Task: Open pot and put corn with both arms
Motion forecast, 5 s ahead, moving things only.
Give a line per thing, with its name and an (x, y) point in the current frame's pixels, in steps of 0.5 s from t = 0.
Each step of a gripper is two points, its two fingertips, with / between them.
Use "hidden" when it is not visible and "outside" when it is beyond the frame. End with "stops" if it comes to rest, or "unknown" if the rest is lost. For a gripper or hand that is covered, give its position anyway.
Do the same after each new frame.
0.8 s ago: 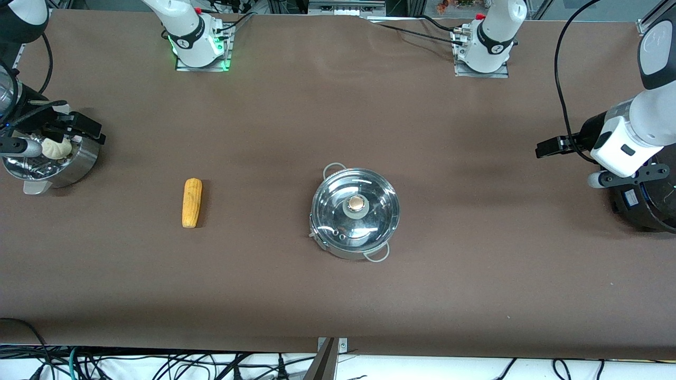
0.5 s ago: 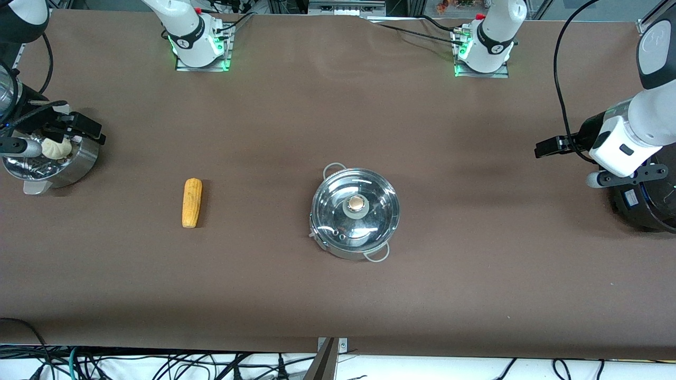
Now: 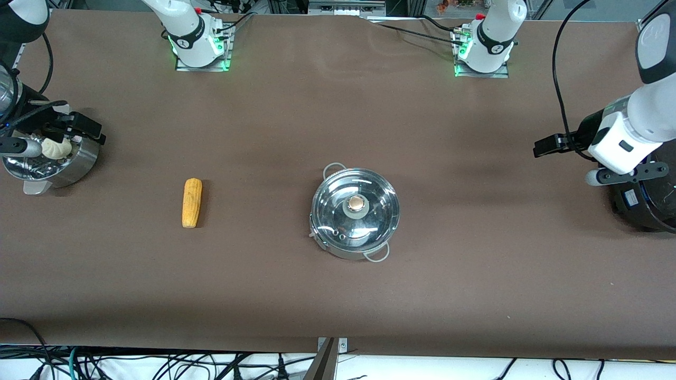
yellow corn cob: (192, 203) (192, 203) (192, 203) (192, 203) (192, 203) (192, 203) (192, 203) (187, 211) (211, 203) (235, 194) (278, 202)
glass pot lid with knob: (356, 208) (356, 208) (356, 208) (356, 208) (356, 208) (356, 208) (356, 208) (356, 208) (359, 207) (362, 207) (379, 214)
robot's left gripper: (536, 153)/(574, 148) (508, 141)/(547, 135) (432, 168)/(468, 158) (445, 162)/(481, 149) (367, 181)/(398, 166) (343, 197)/(371, 181) (340, 204)/(366, 188) (344, 206)/(362, 195) (345, 205)/(358, 197) (348, 201)/(362, 192) (357, 200)/(372, 191)
robot's right gripper: (64, 140)/(103, 142) (65, 140)/(103, 141) (66, 140)/(104, 141) (103, 153)/(138, 153) (142, 182)/(173, 185) (176, 201)/(204, 206) (184, 197)/(206, 200) (184, 205)/(196, 207) (185, 201)/(192, 202) (235, 190)/(236, 190) (293, 201)/(293, 201)

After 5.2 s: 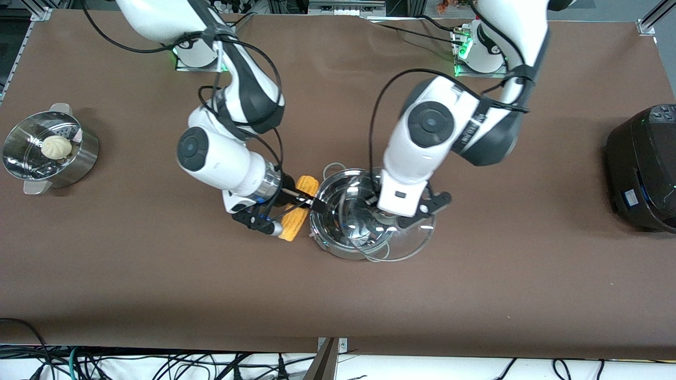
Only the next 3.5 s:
yellow corn cob: (298, 208) (322, 206) (346, 214) (361, 219) (370, 221) stops
glass pot lid with knob: (388, 217) (481, 204) (509, 189) (504, 194) stops
robot's left gripper: (379, 209)/(394, 201) (472, 197)/(489, 193) (505, 182)/(519, 179) (500, 189)/(513, 187) (497, 192)/(511, 190) (502, 183)/(529, 181) (540, 155)/(573, 153) (568, 126)/(608, 122)
robot's right gripper: (313, 206)/(313, 206) (333, 205)/(334, 205) (352, 213)/(361, 215) (346, 210)/(372, 214) (320, 213)/(348, 218) (225, 198)/(261, 203) (105, 183)/(144, 180) (98, 155)/(136, 153)

